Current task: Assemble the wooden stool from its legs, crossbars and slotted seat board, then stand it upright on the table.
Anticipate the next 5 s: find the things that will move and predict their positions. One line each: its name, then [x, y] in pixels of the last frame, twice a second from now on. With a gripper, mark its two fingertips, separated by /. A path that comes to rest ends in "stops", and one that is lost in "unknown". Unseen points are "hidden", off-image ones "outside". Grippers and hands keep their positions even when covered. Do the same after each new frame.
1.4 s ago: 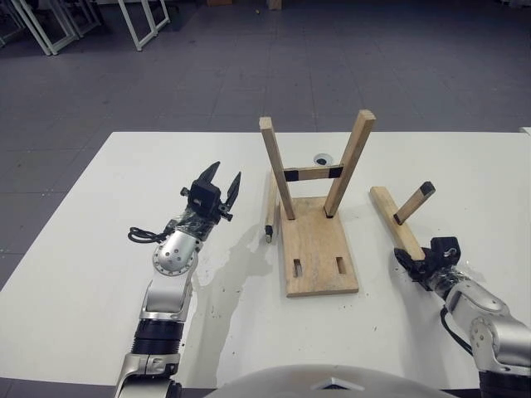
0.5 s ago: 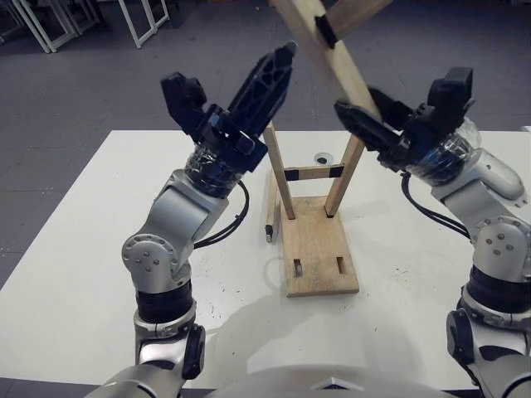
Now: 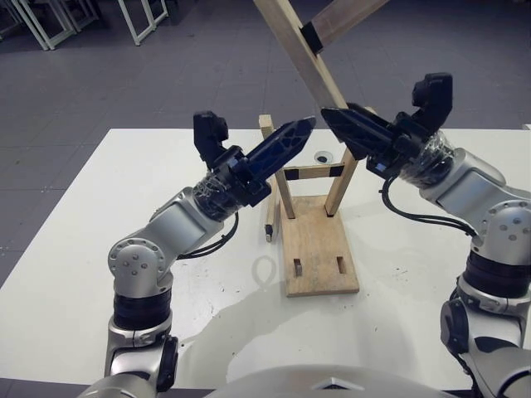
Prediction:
wooden seat board with two legs and crossbar: [319, 217] [319, 217] [319, 217] [319, 217] [316, 212] [312, 202] [309, 194] stops
wooden leg with crossbar: [309, 48] [293, 75] [276, 102] [284, 178] [297, 226] [303, 224] [304, 217] stops
slotted wooden leg: [271, 205] [271, 205] [271, 205] [271, 205] [271, 205] [269, 201] [262, 196] [255, 197] [247, 198] [243, 198] [216, 163]
left gripper: [304, 121]/[315, 119] [299, 130]/[308, 131] [293, 140]/[301, 143] [293, 194]/[299, 207] [297, 229]/[303, 250] [300, 227]/[306, 251] [290, 219]/[299, 240] [265, 209]/[279, 223] [239, 200]/[259, 206] [229, 205]/[251, 206] [206, 188]/[226, 187]
right gripper: [321, 109]/[347, 104] [328, 160]/[345, 150] [335, 210]/[343, 197] [347, 245]/[351, 230] [351, 259]/[357, 243] [352, 260]/[359, 245] [355, 255]/[362, 242] [354, 256]/[362, 243] [352, 257]/[361, 244] [352, 257]/[360, 244] [372, 212]/[381, 206]

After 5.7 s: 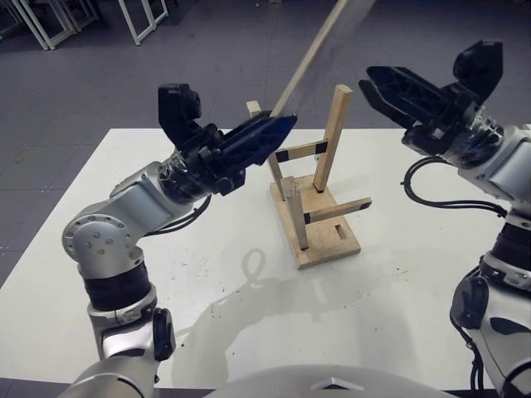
wooden seat board with two legs and crossbar: [309, 196] [309, 196] [309, 197] [307, 199] [306, 201] [306, 201] [310, 198] [320, 188] [326, 182] [332, 179] [339, 176]
wooden leg with crossbar: [304, 217] [304, 217] [294, 214] [275, 209] [257, 204] [250, 202] [255, 198] [268, 185] [275, 177] [281, 172] [288, 168]
slotted wooden leg: [314, 65] [360, 74] [375, 103] [369, 144] [363, 186] [353, 202] [342, 211] [346, 209] [344, 201] [344, 196] [344, 191]
left gripper: [282, 112]/[297, 117] [293, 136]/[309, 147] [285, 155]/[303, 168] [263, 171]/[283, 184] [242, 186]/[264, 200] [236, 195]/[259, 210] [239, 198]/[259, 214] [238, 162]/[258, 177] [299, 57]/[322, 99] [296, 74]/[318, 110] [292, 90]/[314, 122]
right gripper: [359, 81]/[368, 69] [333, 90]/[330, 91] [323, 120]/[319, 123] [323, 164]/[325, 161] [323, 208]/[330, 199] [314, 225]/[325, 212] [306, 230]/[318, 216] [313, 225]/[328, 209] [315, 216]/[331, 201] [317, 212]/[334, 198] [319, 208]/[337, 194]

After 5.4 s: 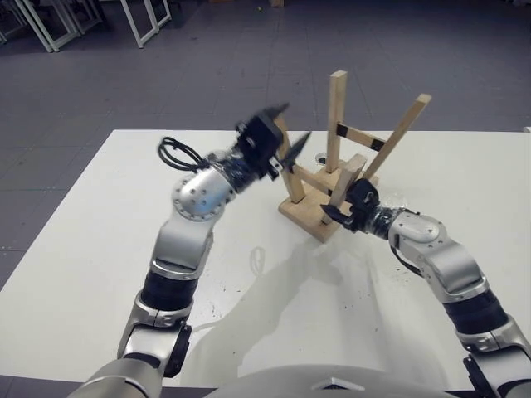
wooden seat board with two legs and crossbar: [344, 174] [361, 170] [369, 171] [363, 178] [363, 178] [360, 215] [349, 225] [344, 199] [335, 206] [331, 218] [330, 222]
wooden leg with crossbar: [293, 164] [306, 147] [299, 139] [298, 139] [296, 140] [289, 175] [290, 196] [301, 178] [306, 178] [309, 186] [312, 189]
slotted wooden leg: [344, 187] [345, 180] [318, 179] [304, 182] [302, 183] [287, 191] [285, 169] [299, 140] [302, 141] [306, 148] [310, 150]
left gripper: [290, 104]/[311, 132] [283, 133]/[303, 158] [308, 160]/[321, 185] [304, 165]/[308, 187] [302, 168]/[308, 185] [285, 167]/[292, 178] [243, 140]/[250, 151] [245, 147]/[252, 152] [259, 170]/[266, 189] [264, 178]/[271, 208] [267, 181]/[274, 212]
right gripper: [320, 205]/[339, 192] [344, 209]/[360, 192] [329, 170]/[344, 152] [343, 144]/[356, 120] [378, 167]/[384, 148] [406, 163]/[402, 155] [401, 130]/[393, 139] [387, 125]/[382, 143] [388, 164]/[389, 180] [375, 251]/[378, 240] [322, 274]/[334, 252]

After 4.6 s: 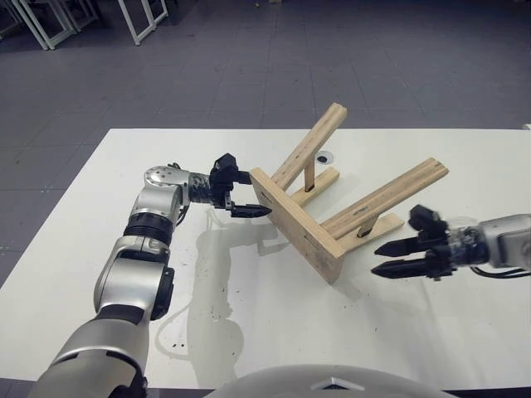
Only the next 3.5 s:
wooden seat board with two legs and crossbar: [331, 220] [330, 222] [344, 211] [341, 206] [335, 158] [317, 108] [321, 110] [325, 111]
wooden leg with crossbar: [310, 187] [312, 189] [301, 189] [287, 189] [287, 180] [276, 115] stops
slotted wooden leg: [308, 149] [310, 150] [298, 151] [283, 154] [280, 136] [260, 147] [267, 149] [274, 152]
left gripper: [265, 179]/[272, 211] [268, 182]/[275, 212] [273, 186]/[278, 216] [276, 207]/[280, 232] [259, 153]/[265, 157] [250, 80]/[256, 110] [232, 106]/[249, 124] [214, 132]/[243, 138]
right gripper: [371, 270]/[374, 252] [310, 274]/[324, 252] [358, 251]/[369, 231] [370, 236]/[379, 218] [404, 149]/[409, 154] [347, 86]/[346, 115] [356, 121]/[366, 137] [365, 157]/[387, 159]

